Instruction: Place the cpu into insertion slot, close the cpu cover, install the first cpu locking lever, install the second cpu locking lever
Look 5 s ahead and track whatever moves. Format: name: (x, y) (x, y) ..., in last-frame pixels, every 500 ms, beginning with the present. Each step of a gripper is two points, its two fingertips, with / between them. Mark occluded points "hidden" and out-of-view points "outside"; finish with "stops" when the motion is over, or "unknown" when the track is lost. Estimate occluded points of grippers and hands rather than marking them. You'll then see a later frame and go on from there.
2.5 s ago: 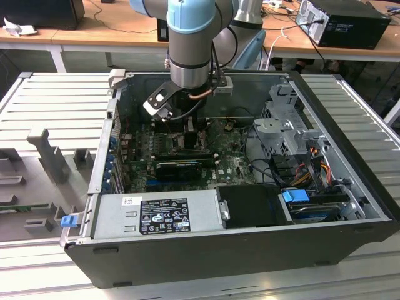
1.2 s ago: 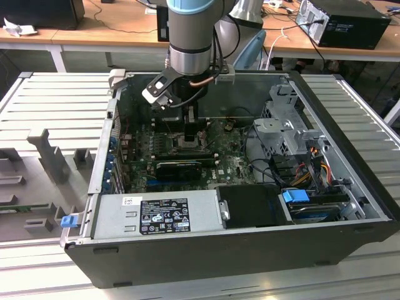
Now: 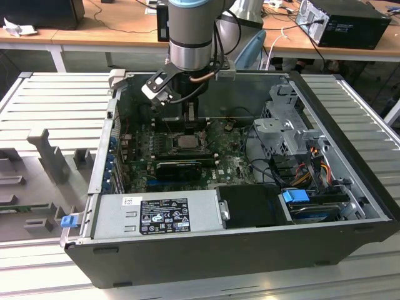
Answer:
gripper: (188, 140)/(188, 139) (188, 138)/(188, 138) (188, 136)/(188, 136) (191, 135)/(191, 135) (195, 135)/(194, 135) (195, 135)/(195, 135) (195, 133)/(195, 133) (200, 132)/(200, 132) (201, 131)/(201, 130) (205, 130)/(205, 130) (219, 129)/(219, 129)

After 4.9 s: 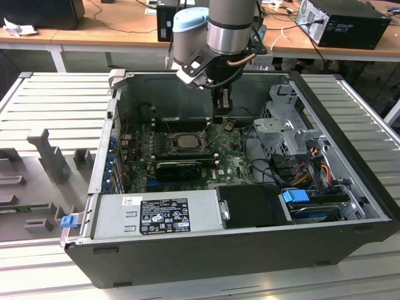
gripper: (216, 129)/(216, 129) (229, 130)/(229, 129) (230, 133)/(229, 133) (228, 134)/(228, 134) (227, 134)/(227, 134) (225, 134)/(225, 134) (224, 134)/(224, 134) (223, 134)/(223, 134) stops

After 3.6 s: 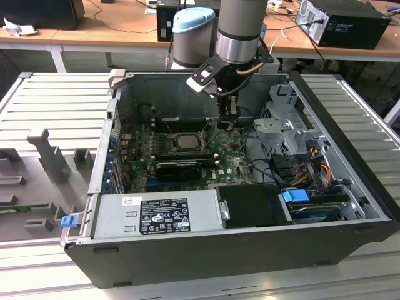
gripper: (223, 134)/(222, 134) (222, 134)/(222, 134) (221, 134)/(221, 134) (220, 134)/(220, 134) (220, 134)/(220, 134) (219, 134)/(219, 134) (218, 134)/(218, 134) (217, 134)/(217, 134) (216, 134)/(216, 134) stops

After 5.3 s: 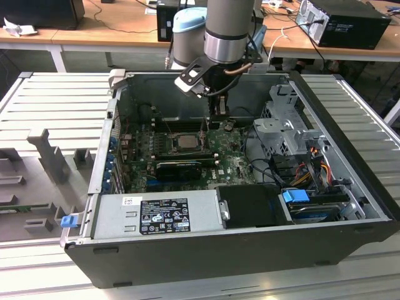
metal cpu socket cover: (201, 134) (198, 136) (195, 137) (192, 139) (189, 141) stops
gripper: (213, 134)/(213, 134) (212, 134)/(212, 134) (210, 134)/(210, 134) (208, 134)/(208, 134) (206, 139)/(206, 138) (197, 140)/(197, 139) (191, 140)/(191, 140) (187, 140)/(187, 140) (186, 140)/(186, 140) (186, 137)/(186, 136) (186, 134)/(186, 133)

